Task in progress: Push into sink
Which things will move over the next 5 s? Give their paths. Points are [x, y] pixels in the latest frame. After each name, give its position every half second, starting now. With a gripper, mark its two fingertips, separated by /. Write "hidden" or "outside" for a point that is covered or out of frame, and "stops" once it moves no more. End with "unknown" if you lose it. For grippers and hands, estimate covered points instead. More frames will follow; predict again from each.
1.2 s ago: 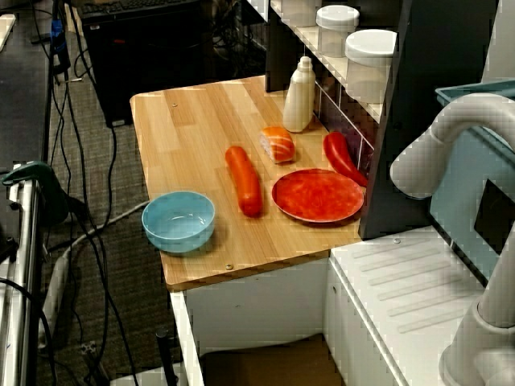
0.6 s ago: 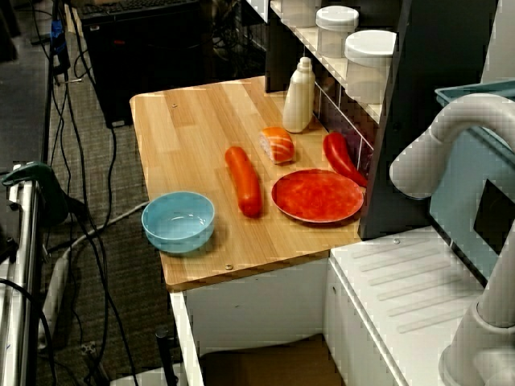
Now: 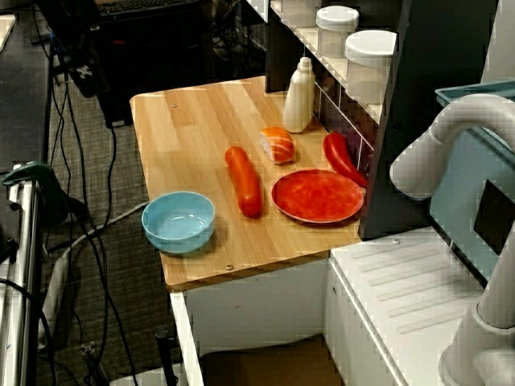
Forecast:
light blue bowl: [179, 222] [179, 222] [179, 222] [179, 222] [179, 222] [179, 222] [179, 222] [179, 222] [181, 222] [186, 224] [191, 225]
black robot gripper: [95, 94]/[95, 88] [112, 114]/[112, 108] [99, 146]/[99, 138] [91, 169]/[91, 162] [103, 174]/[103, 167] [119, 181]/[118, 174] [114, 196]/[113, 189] [118, 206]/[118, 198] [131, 206]/[130, 199] [130, 196]/[129, 189] [129, 187]/[128, 179]

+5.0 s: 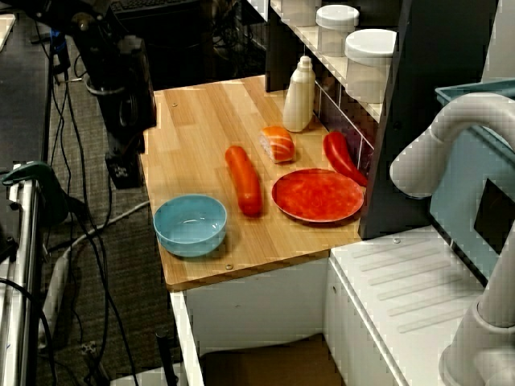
light blue bowl: [191, 225] [191, 225] [195, 228] [200, 232] [204, 235] [204, 235] [204, 235] [212, 246] [225, 264] [319, 378] [317, 384]
black robot gripper: [129, 187]/[128, 179] [135, 188]/[134, 181] [147, 197]/[145, 189] [159, 207]/[158, 200] [165, 216]/[163, 208] [161, 199]/[159, 192] [164, 186]/[162, 179] [174, 213]/[172, 206] [183, 251]/[182, 243] [174, 308]/[173, 299] [172, 311]/[171, 302]

